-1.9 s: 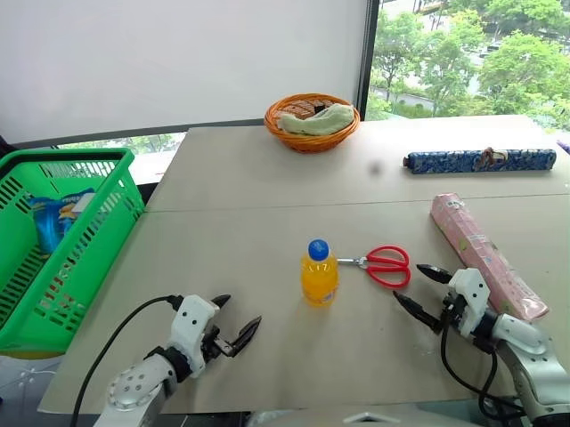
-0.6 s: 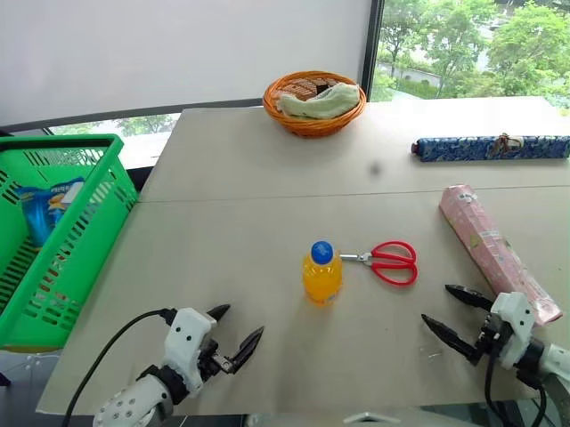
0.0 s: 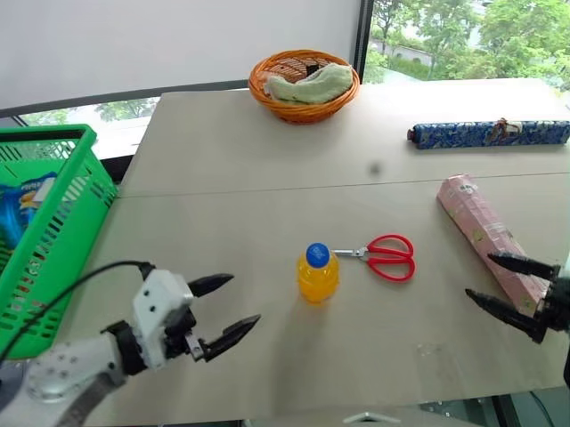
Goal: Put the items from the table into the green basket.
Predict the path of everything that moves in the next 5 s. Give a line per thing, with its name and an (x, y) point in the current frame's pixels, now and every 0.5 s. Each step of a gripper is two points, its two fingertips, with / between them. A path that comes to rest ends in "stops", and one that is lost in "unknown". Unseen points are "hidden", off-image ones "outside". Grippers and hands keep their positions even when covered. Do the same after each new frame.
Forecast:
red-handled scissors: (381, 256) (387, 261) (395, 268) (396, 270) (396, 258) (403, 244) (401, 235) (475, 108) (441, 158) (443, 162) (444, 163)
orange juice bottle with blue cap: (318, 274) (323, 277) (335, 276) (337, 274) (336, 273) (333, 272) (329, 271) (330, 270) (306, 275) (311, 270) (312, 269)
long pink package: (495, 246) (502, 255) (512, 269) (513, 273) (509, 274) (503, 273) (497, 269) (500, 269) (473, 253) stops
left gripper: (234, 276)/(261, 315) (208, 277)/(225, 331) (213, 269)/(227, 329) (221, 249)/(236, 308) (223, 247)/(237, 305) (221, 247)/(234, 304) (222, 236)/(237, 292) (253, 171)/(275, 225) (286, 158)/(310, 206) (278, 210)/(296, 258) (295, 240)/(311, 283)
right gripper: (487, 255)/(465, 289) (421, 240)/(411, 278) (404, 246)/(399, 282) (403, 251)/(401, 288) (413, 255)/(407, 286) (412, 264)/(407, 275) (406, 260)/(402, 267) (448, 136)/(445, 142) (492, 134)/(461, 127) (427, 215)/(417, 242) (404, 242)/(398, 282)

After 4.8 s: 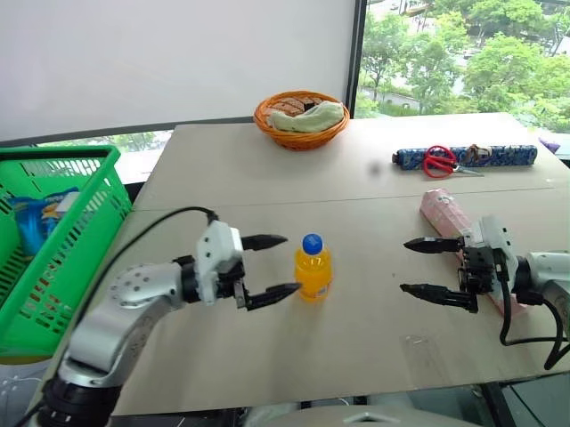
red-handled scissors: (444, 163) (444, 162) (443, 162) (442, 162) (444, 163) (454, 166) (435, 161) (417, 158) (408, 158) (416, 159) (425, 159)
orange juice bottle with blue cap: (313, 269) (312, 270) (310, 267) (306, 257) (164, 202) (4, 183) hidden hidden hidden hidden hidden
long pink package: (472, 251) (474, 252) (474, 252) (473, 251) (478, 257) (489, 268) (471, 254) (452, 243) (443, 236) (389, 204) (301, 154)
left gripper: (288, 239)/(303, 285) (305, 241)/(323, 281) (315, 241)/(334, 275) (312, 239)/(333, 264) (168, 191)/(187, 211) (5, 178)/(22, 197) (163, 152)/(187, 178) (262, 154)/(284, 187) (265, 180)/(280, 214) (268, 173)/(283, 196) (273, 152)/(284, 157)
right gripper: (403, 245)/(399, 286) (404, 237)/(397, 278) (403, 232)/(395, 273) (400, 231)/(393, 274) (372, 198)/(366, 242) (342, 165)/(334, 209) (397, 184)/(377, 217) (443, 213)/(417, 236) (465, 236)/(443, 254) (424, 222)/(406, 236) (354, 208)/(333, 219)

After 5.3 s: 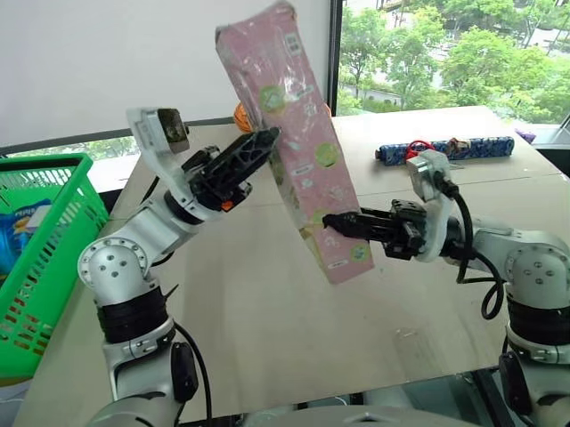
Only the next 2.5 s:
red-handled scissors: (426, 157) (426, 157) (424, 156) (435, 157) (444, 160) (451, 166)
long pink package: (296, 142) (303, 160) (143, 75) (9, 85) (9, 245) hidden
left gripper: (265, 133)/(280, 130) (284, 138)/(300, 135) (140, 42)/(150, 30) outside outside (100, 136)/(121, 135)
right gripper: (344, 211)/(322, 220) (346, 213)/(323, 235) (361, 182)/(357, 217) (354, 170)/(354, 213) (350, 171)/(350, 213) (357, 179)/(354, 218)

